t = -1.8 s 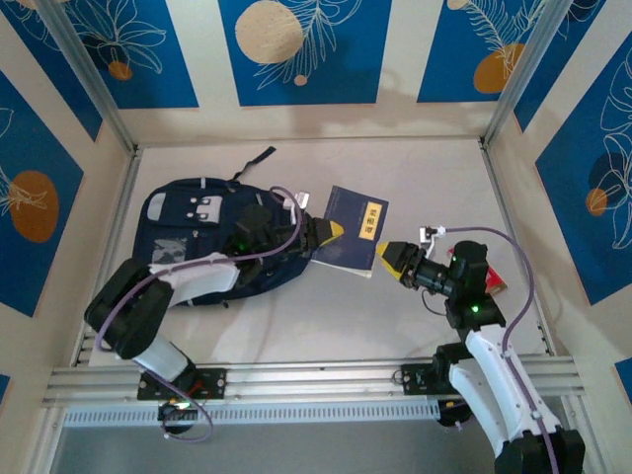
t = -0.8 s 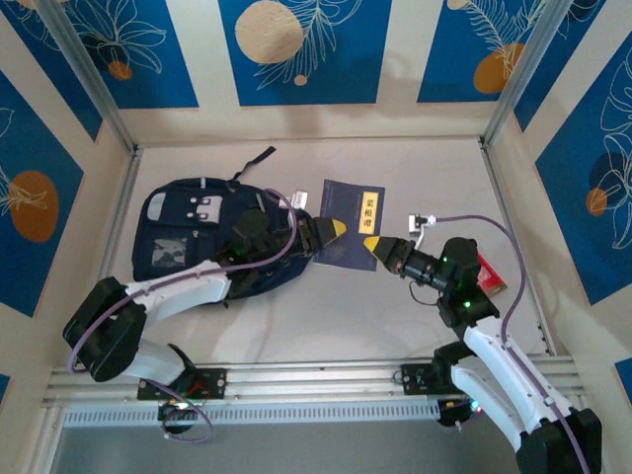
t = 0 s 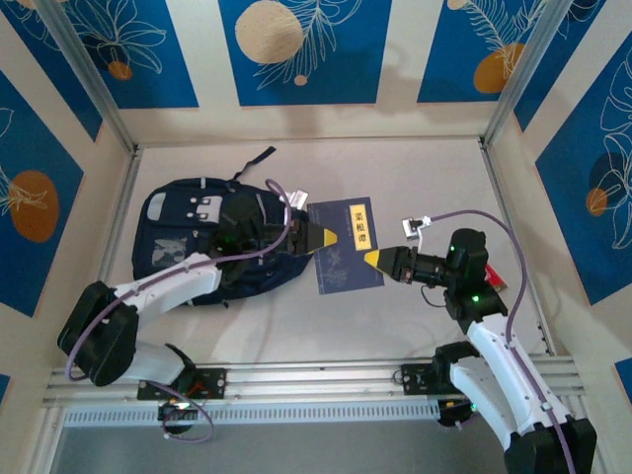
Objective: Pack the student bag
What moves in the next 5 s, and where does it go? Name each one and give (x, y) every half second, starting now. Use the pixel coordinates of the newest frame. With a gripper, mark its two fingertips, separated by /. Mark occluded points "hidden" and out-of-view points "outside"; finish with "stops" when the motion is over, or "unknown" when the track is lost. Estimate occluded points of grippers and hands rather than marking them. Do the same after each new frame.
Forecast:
navy backpack: (223, 241) (223, 241) (223, 241) (223, 241) (223, 241) (223, 241) (238, 245) (257, 251) (275, 256) (277, 256) (283, 256)
blue book with yellow label: (346, 245) (344, 230) (345, 222) (353, 222) (368, 243) (369, 260) (376, 259) (385, 254) (391, 253) (361, 271) (335, 276)
robot's left gripper: (336, 239)/(336, 239) (330, 228)/(330, 228) (335, 221)/(335, 220) (337, 221)/(337, 221) (296, 224)/(314, 220) (250, 220)/(284, 220) (262, 225)/(277, 226) (285, 234)/(285, 234) (295, 226)/(295, 226) (285, 217)/(285, 217) (291, 215)/(291, 215)
robot's right gripper: (366, 256)/(366, 257) (372, 248)/(375, 254) (359, 244)/(360, 244) (366, 232)/(366, 232) (385, 247)/(387, 248) (379, 264)/(382, 265) (382, 270)/(385, 271) (394, 260)/(397, 261) (406, 257)/(408, 258) (375, 277)/(377, 277) (348, 272)/(349, 273)

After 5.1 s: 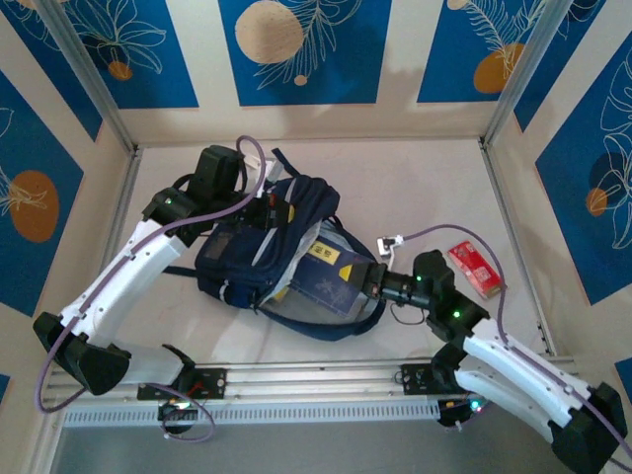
navy backpack: (284, 256) (288, 254) (291, 251) (291, 245) (283, 237) (271, 236) (265, 243) stops
blue book with yellow label: (330, 276) (300, 269) (284, 266) hidden hidden hidden hidden hidden hidden hidden hidden
flat red packet: (477, 269) (477, 269) (477, 269) (477, 269) (477, 269) (477, 269) hidden (477, 269) (474, 269) (463, 267) (438, 264)
robot's left gripper: (292, 212)/(292, 212) (296, 208)/(296, 208) (297, 204)/(297, 204) (290, 195)/(290, 195) (279, 189)/(279, 189) (288, 196)/(288, 196) (286, 207)/(302, 201) (276, 206)/(295, 202) stops
robot's right gripper: (341, 271)/(342, 272) (315, 258)/(316, 259) (268, 255)/(271, 255) (268, 252)/(286, 253) (324, 250)/(341, 251) (370, 250)/(389, 259) (412, 236)/(433, 253) (455, 230)/(475, 256) (453, 236)/(466, 261) (433, 235)/(445, 258) (402, 233)/(413, 255)

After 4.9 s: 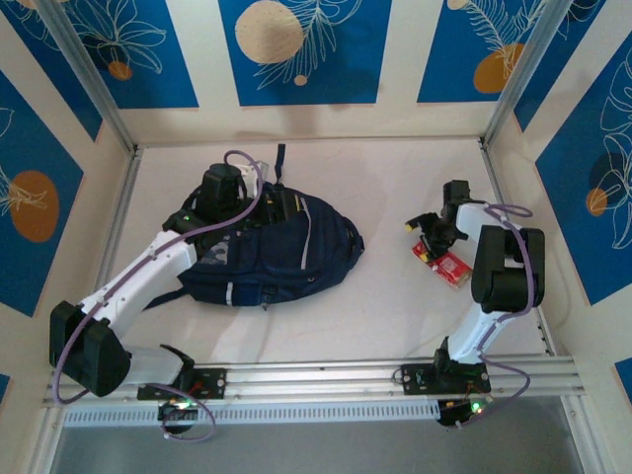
flat red packet: (442, 264) (421, 265) (405, 267) (405, 267) (405, 267) (403, 267) (401, 263) (407, 258) (378, 234) (350, 215) (342, 217)
robot's left gripper: (279, 207)/(297, 203) (280, 208)/(299, 206) (342, 235)/(354, 237) (386, 261)/(386, 261) (380, 265)/(380, 265) (378, 265)/(378, 265) (374, 262)/(374, 262) (360, 248)/(377, 250) (313, 229)/(335, 224) (317, 225)/(328, 214) (328, 210)/(328, 209)
robot's right gripper: (409, 232)/(421, 254) (373, 248)/(387, 269) (429, 239)/(445, 264) (437, 245)/(450, 269) (437, 246)/(450, 269) (433, 250)/(447, 273) (428, 259)/(430, 262) (433, 249)/(433, 249) (412, 227)/(413, 228) (388, 209)/(388, 209) (384, 213)/(384, 213)

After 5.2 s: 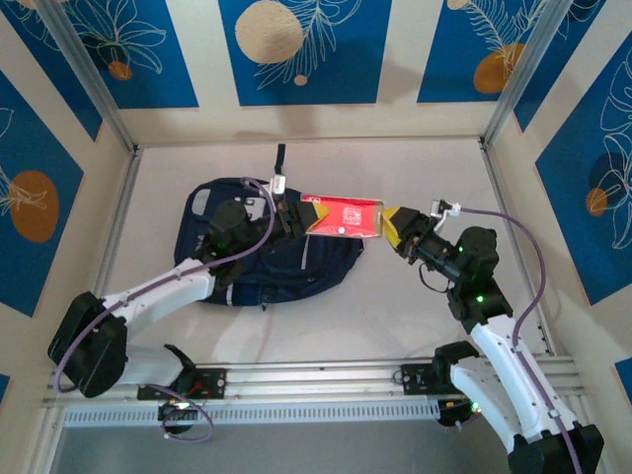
navy backpack: (265, 243) (265, 243) (265, 243) (265, 243) (265, 243) (265, 243) (265, 243) (266, 244) (271, 246) (282, 248) (282, 248)
flat red packet: (342, 216) (340, 224) (341, 235) (348, 239) (382, 246) (394, 255) (396, 259) (399, 258) (406, 250) (406, 248) (382, 254)
robot's left gripper: (326, 210)/(326, 209) (324, 216)/(324, 215) (324, 227)/(324, 226) (322, 236)/(326, 232) (291, 223)/(316, 220) (298, 225)/(328, 227) (306, 233)/(323, 234) (316, 238)/(316, 238) (321, 238)/(321, 238) (316, 227)/(316, 227) (299, 212)/(299, 212)
robot's right gripper: (385, 211)/(384, 220) (378, 220)/(378, 231) (355, 238)/(356, 242) (361, 240)/(361, 240) (392, 250)/(393, 251) (402, 258)/(403, 259) (403, 264)/(404, 265) (404, 263)/(405, 264) (411, 256)/(411, 257) (412, 255)/(413, 256) (392, 259)/(393, 260)

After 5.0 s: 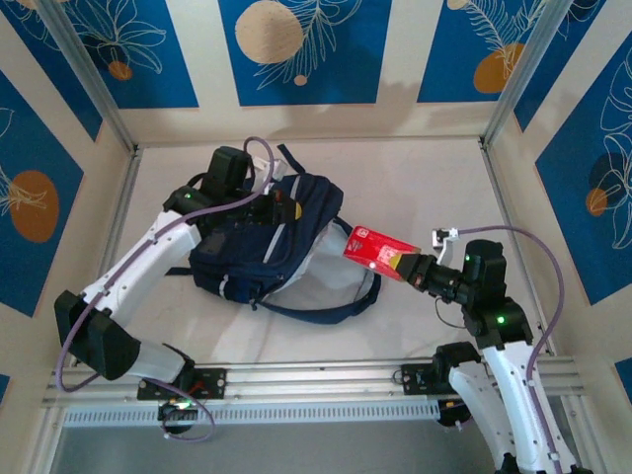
navy backpack: (282, 248) (285, 246) (287, 245) (288, 243) (286, 241) (285, 238) (286, 226) (289, 217) (293, 215) stops
flat red packet: (382, 254) (361, 262) (336, 264) (321, 261) hidden hidden hidden hidden hidden hidden hidden
robot's left gripper: (299, 212)/(299, 212) (295, 204)/(295, 204) (295, 202)/(295, 202) (298, 200)/(298, 200) (298, 194)/(298, 194) (291, 187)/(291, 187) (289, 179)/(289, 179) (294, 162)/(294, 162) (290, 163)/(290, 163) (283, 167)/(283, 167) (282, 171)/(282, 171)
robot's right gripper: (392, 260)/(392, 260) (378, 266)/(379, 267) (345, 267)/(346, 267) (314, 257)/(315, 257) (272, 242)/(274, 244) (248, 243)/(252, 246) (255, 236)/(259, 240) (237, 226)/(244, 235) (241, 228)/(256, 243) (262, 233)/(274, 248) (282, 237)/(299, 249)

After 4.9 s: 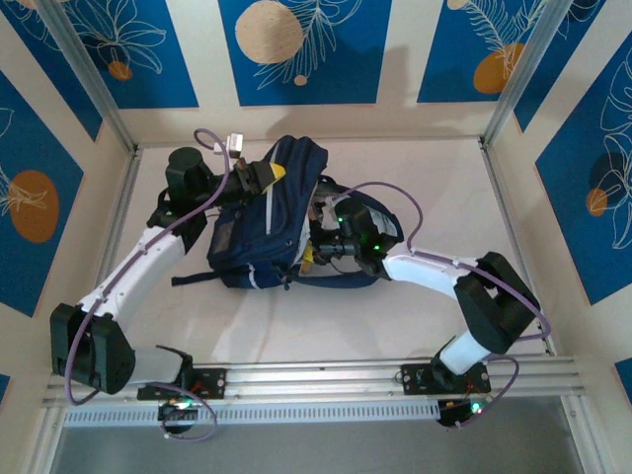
navy backpack: (295, 218) (295, 218) (295, 218) (295, 221) (296, 227) (300, 235) (303, 242) stops
robot's left gripper: (282, 170)/(282, 170) (282, 171)/(282, 171) (282, 171)/(282, 171) (283, 172)/(283, 172) (323, 203)/(323, 203) (345, 227)/(345, 227) (342, 227)/(342, 227) (342, 227)/(342, 227) (340, 225)/(340, 225) (330, 216)/(330, 216) (325, 208)/(325, 208)
robot's right gripper: (277, 236)/(294, 248) (299, 244)/(308, 251) (290, 248)/(290, 248) (279, 238)/(292, 247) (363, 234)/(376, 246) (383, 244)/(396, 255) (359, 259)/(371, 265) (358, 255)/(368, 265) (353, 260)/(354, 261) (358, 259)/(359, 260) (363, 254)/(364, 254)

